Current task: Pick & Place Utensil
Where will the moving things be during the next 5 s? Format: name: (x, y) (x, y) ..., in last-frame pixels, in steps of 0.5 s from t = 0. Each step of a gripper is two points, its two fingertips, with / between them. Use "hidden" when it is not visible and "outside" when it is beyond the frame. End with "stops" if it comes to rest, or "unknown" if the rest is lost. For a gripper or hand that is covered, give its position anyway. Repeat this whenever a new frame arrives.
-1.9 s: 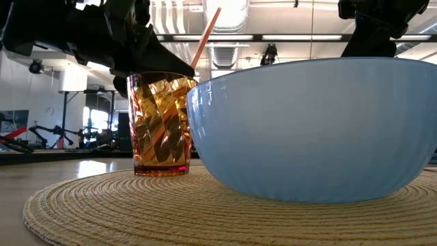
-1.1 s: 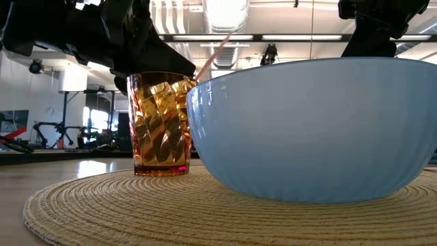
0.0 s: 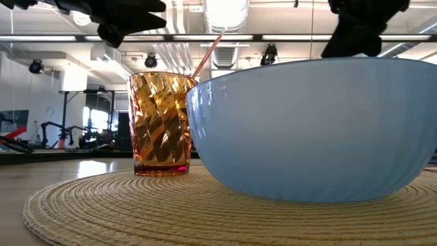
robot's left gripper: (164, 24)/(165, 10) (147, 27)/(146, 14) (139, 34)/(139, 23) (133, 34)/(133, 24) (131, 38)/(132, 28) (130, 41)/(130, 31) (129, 41)/(130, 32) (129, 41)/(130, 32) (129, 41)/(130, 32) (130, 40)/(131, 30) (131, 39)/(132, 29)
robot's right gripper: (322, 57)/(325, 63) (313, 73)/(319, 78) (302, 103)/(308, 105) (288, 118)/(294, 119) (287, 140)/(293, 139) (282, 152)/(288, 150) (286, 158)/(292, 157) (294, 161)/(295, 161) (303, 149)/(303, 149) (328, 125)/(329, 125) (336, 103)/(336, 103)

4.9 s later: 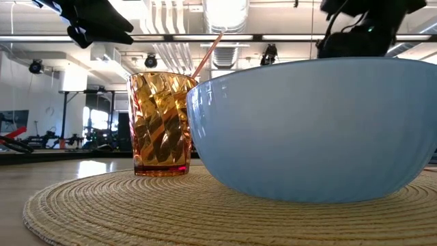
metal fork: hidden (314, 74) (321, 35) (308, 27) (294, 16) (276, 21) (265, 46) (266, 68) (266, 86) hidden hidden
robot's right gripper: (338, 109)/(338, 109) (318, 74)/(319, 75) (309, 25)/(309, 25) (286, 35)/(287, 36) outside (263, 11)/(263, 12) (270, 60)/(271, 61) (272, 81)/(272, 81) (276, 102)/(276, 102) (272, 111)/(273, 111) (272, 121)/(273, 121)

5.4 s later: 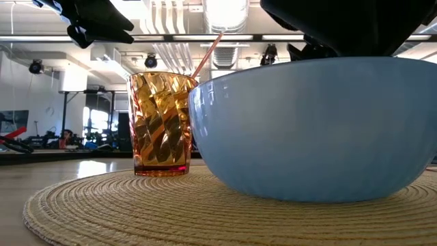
robot's right gripper: (278, 129)/(279, 129) (281, 133)/(282, 133) (280, 129)/(287, 130) (292, 87)/(298, 90) (334, 69)/(337, 69) (380, 78)/(386, 80) (424, 105)/(434, 107) (436, 128)/outside outside outside outside

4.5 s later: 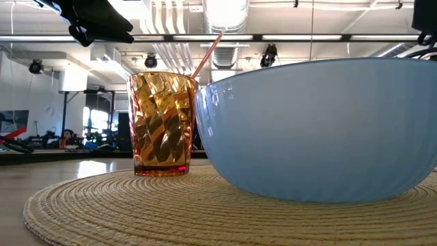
red-handled metal spoon: hidden hidden hidden hidden hidden hidden (350, 29) (336, 27) (311, 39) (291, 71) (284, 89)
robot's right gripper: outside outside outside (430, 151)/(431, 151) (399, 125)/(399, 125) (376, 88)/(376, 88) (328, 28)/(328, 29) (303, 7)/(303, 7) (286, 22)/(286, 23) (283, 77)/(282, 77) (277, 93)/(277, 93)

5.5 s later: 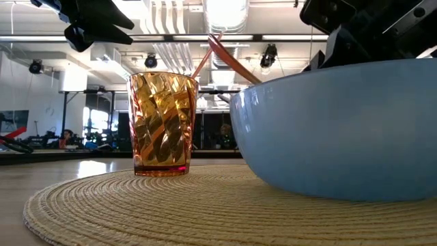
red-handled metal spoon: (288, 104) (288, 104) (274, 128) stops
robot's left gripper: (131, 39)/(133, 27) (130, 40)/(133, 26) (130, 40)/(133, 26) (122, 21)/(119, 8) outside (69, 3)/(69, 3) (63, 22)/(63, 22) (66, 25)/(66, 25) stops
robot's right gripper: (286, 110)/(285, 110) (286, 109)/(285, 110) (288, 106)/(283, 111) (309, 18)/(301, 28) outside outside outside (341, 40)/(341, 40) (337, 71)/(337, 71) (337, 48)/(337, 48) (337, 48)/(337, 49)

